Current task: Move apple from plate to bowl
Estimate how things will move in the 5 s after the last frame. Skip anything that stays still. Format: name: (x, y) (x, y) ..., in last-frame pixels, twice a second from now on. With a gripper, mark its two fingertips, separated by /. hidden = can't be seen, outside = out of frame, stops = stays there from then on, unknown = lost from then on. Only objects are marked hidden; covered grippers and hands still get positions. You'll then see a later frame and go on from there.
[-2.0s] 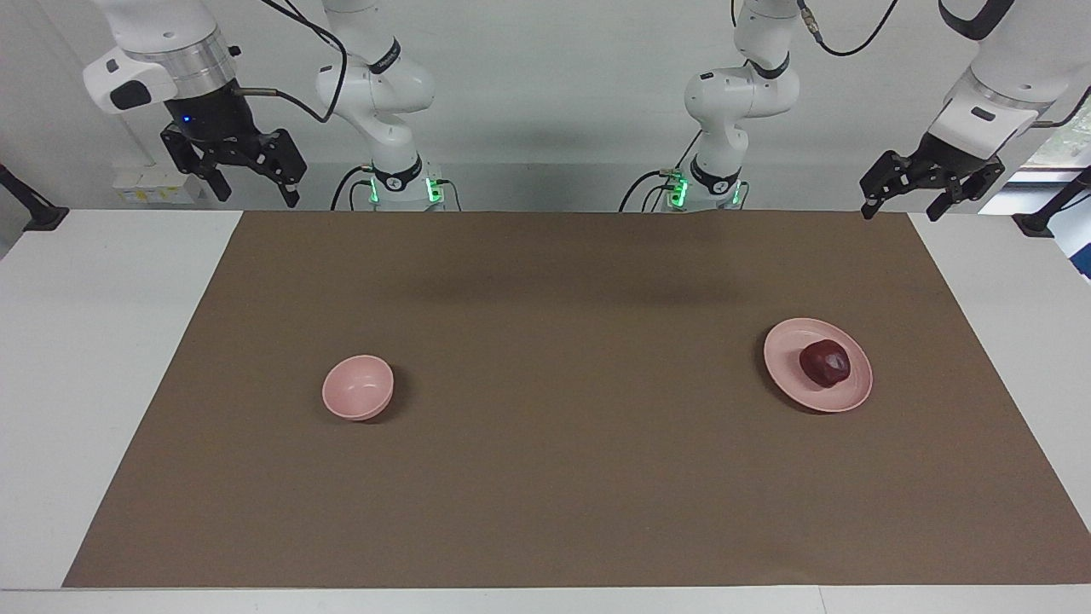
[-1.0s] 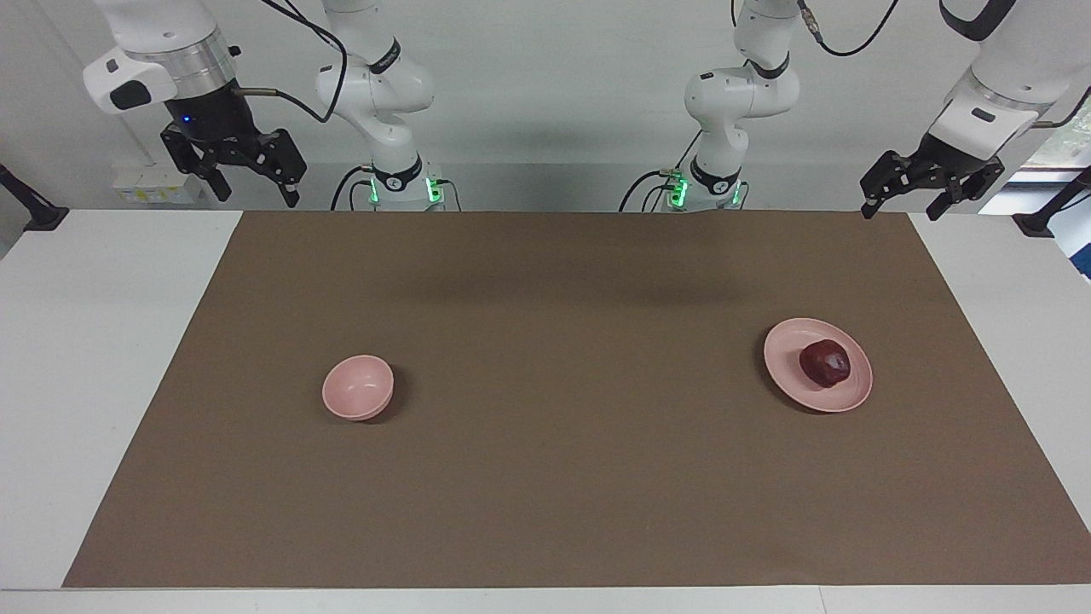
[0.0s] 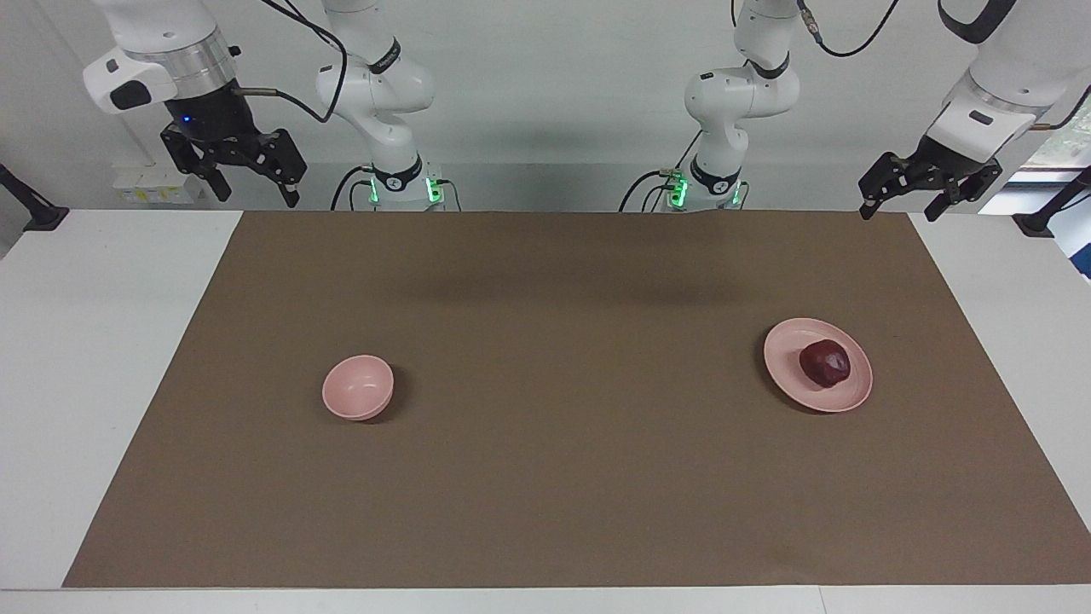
dark red apple: (825, 363) (825, 363) (825, 363) (825, 363) (825, 363) (825, 363) (826, 363) (828, 363) (832, 363) (811, 352) (777, 337)
robot's left gripper: (867, 215)/(928, 216) (866, 215)/(926, 216) (864, 217)/(924, 218) (864, 270)/(921, 269) (847, 320)/(900, 319) (822, 354)/(870, 353) (810, 366)/(856, 365) (806, 368)/(846, 367) (813, 368)/(852, 368) (796, 354)/(837, 355) (743, 332)/(778, 338)

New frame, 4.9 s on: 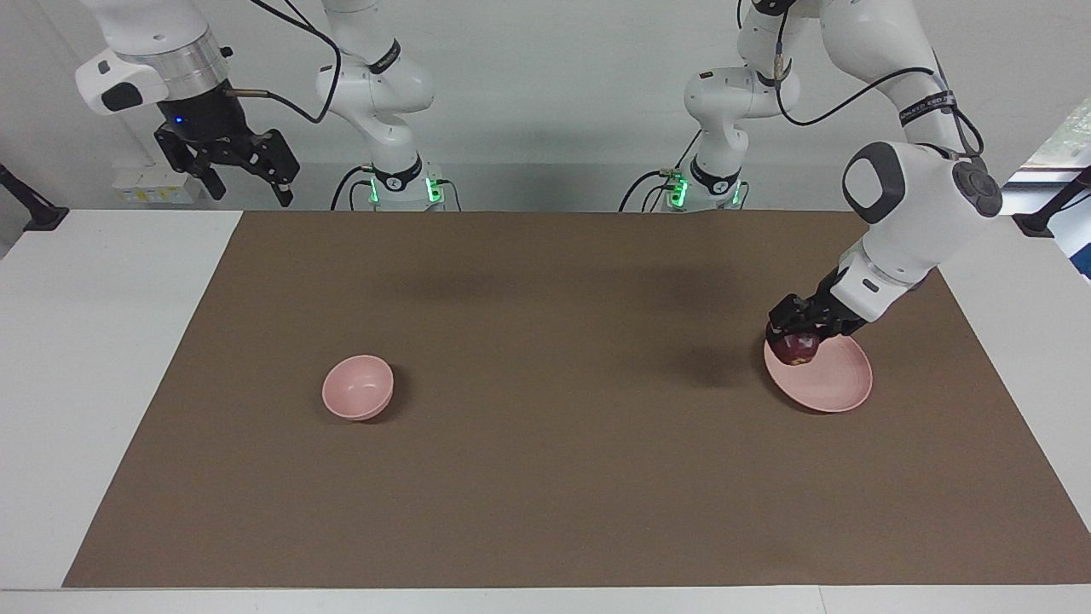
dark red apple: (793, 341) (702, 319) (680, 309) (650, 292) (623, 276) (584, 246) (554, 220) (522, 210) (497, 207) (486, 204) (477, 200)
robot's left gripper: (756, 335)/(792, 340) (686, 316)/(717, 328) (661, 306)/(691, 313) (630, 299)/(653, 286) (609, 289)/(623, 265) (581, 264)/(587, 238) (550, 235)/(550, 203) (518, 233)/(517, 200) (495, 230)/(493, 197) (487, 224)/(484, 192) (476, 219)/(474, 187)
robot's right gripper: (222, 194)/(285, 200) (228, 195)/(290, 200) (258, 203)/(318, 197) (294, 220)/(350, 202) (342, 234)/(386, 205) (383, 242)/(417, 208) (419, 248)/(442, 213) (444, 244)/(457, 209) (456, 224)/(460, 182) (458, 226)/(461, 190) (458, 217)/(459, 182)

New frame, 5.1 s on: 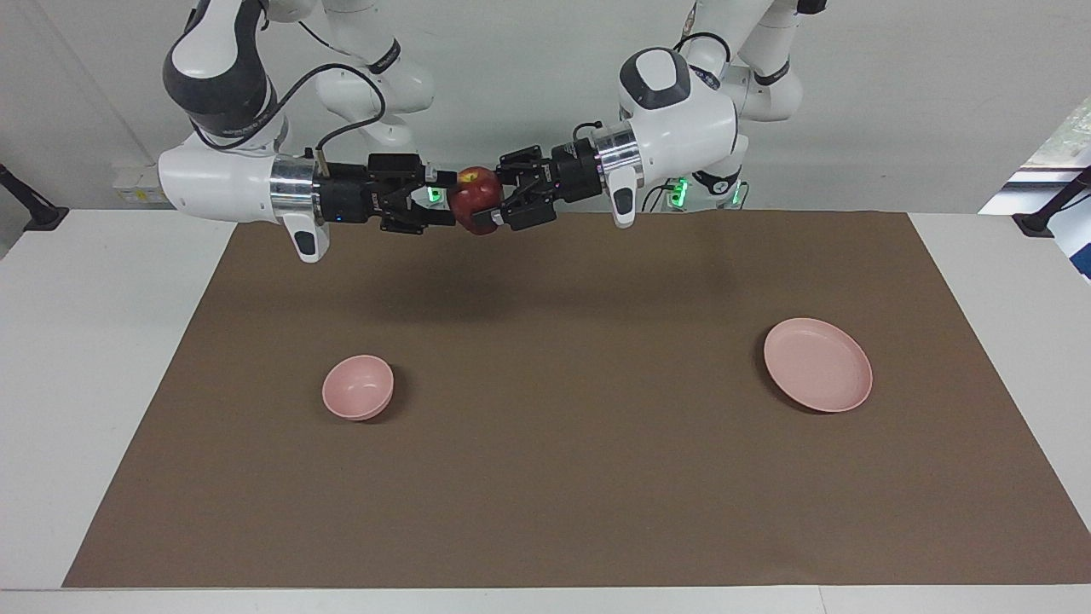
dark red apple: (476, 200) (469, 196) (455, 188) (455, 187) (452, 184) (452, 184) (452, 184) (451, 185) (427, 201) (402, 233) (382, 285)
robot's left gripper: (474, 218)/(472, 187) (463, 212)/(461, 182) (453, 205)/(452, 176) (447, 201)/(448, 172) (446, 200)/(447, 171) (447, 200)/(448, 171) (452, 203)/(451, 170) (456, 206)/(454, 172) (506, 241)/(498, 204) (566, 279)/(561, 244) (622, 304)/(627, 271)
robot's right gripper: (456, 216)/(458, 181) (454, 217)/(455, 180) (456, 220)/(457, 182) (455, 213)/(456, 174) (456, 211)/(455, 170) (457, 210)/(456, 171) (458, 210)/(457, 170) (447, 215)/(446, 175) (416, 235)/(422, 203) (381, 273)/(401, 250) (363, 301)/(396, 290)

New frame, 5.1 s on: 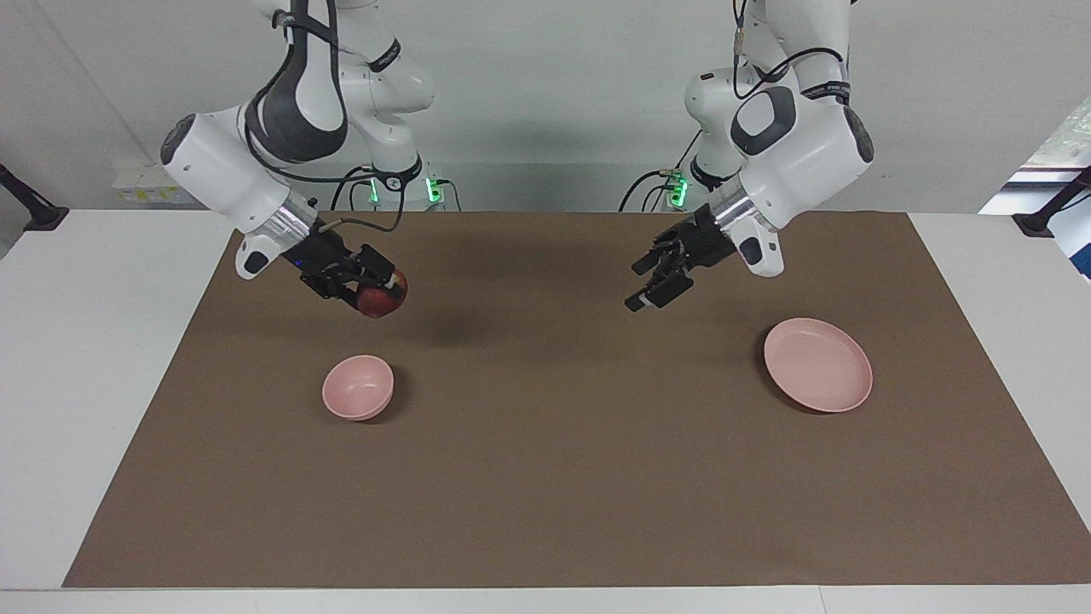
dark red apple: (380, 292) (380, 304) (355, 335) (348, 364) (354, 375) (353, 382) stops
robot's left gripper: (628, 307)/(633, 274) (684, 315)/(699, 286) (734, 318)/(762, 299) (771, 309)/(816, 301) (792, 281)/(847, 283) (806, 262)/(864, 264) (804, 245)/(863, 248) (799, 231)/(859, 234) (809, 198)/(872, 202) (805, 191)/(866, 195) (814, 190)/(874, 193)
robot's right gripper: (363, 304)/(398, 294) (348, 327)/(391, 326) (328, 352)/(374, 355) (326, 369)/(373, 374) (334, 382)/(380, 387) (332, 387)/(378, 393) (335, 388)/(380, 393) (333, 387)/(382, 393) (332, 389)/(381, 394) (319, 386)/(371, 392) (294, 333)/(352, 341)

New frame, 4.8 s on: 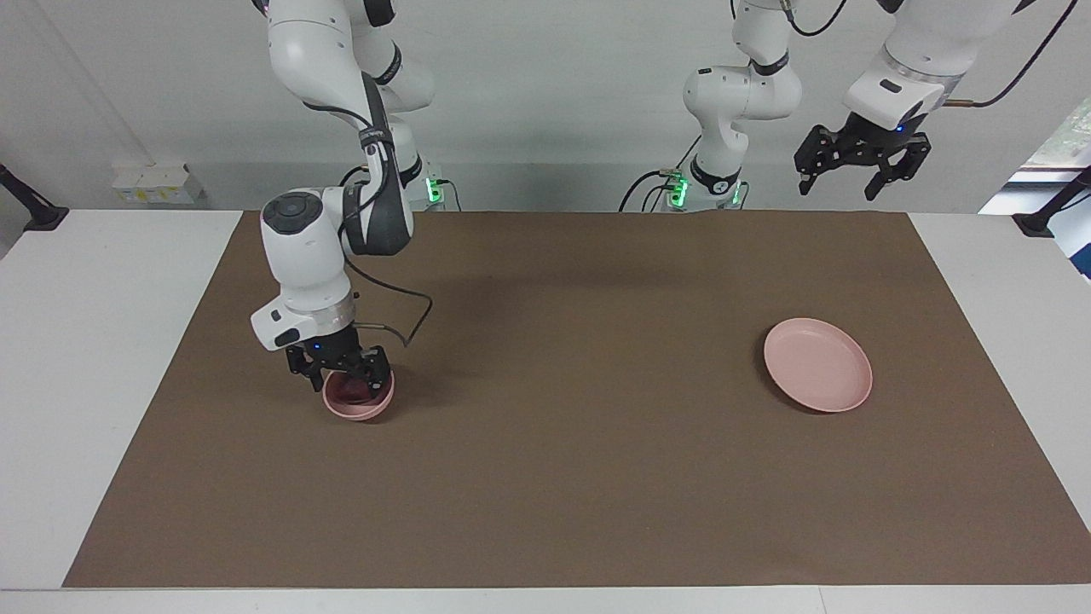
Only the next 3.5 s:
robot's right gripper: (306, 364)/(360, 371) (279, 293)/(339, 301) (265, 237)/(327, 244) (264, 222)/(327, 228) (262, 217)/(324, 225) (257, 182)/(319, 190) (252, 148)/(316, 156) (249, 147)/(314, 153)

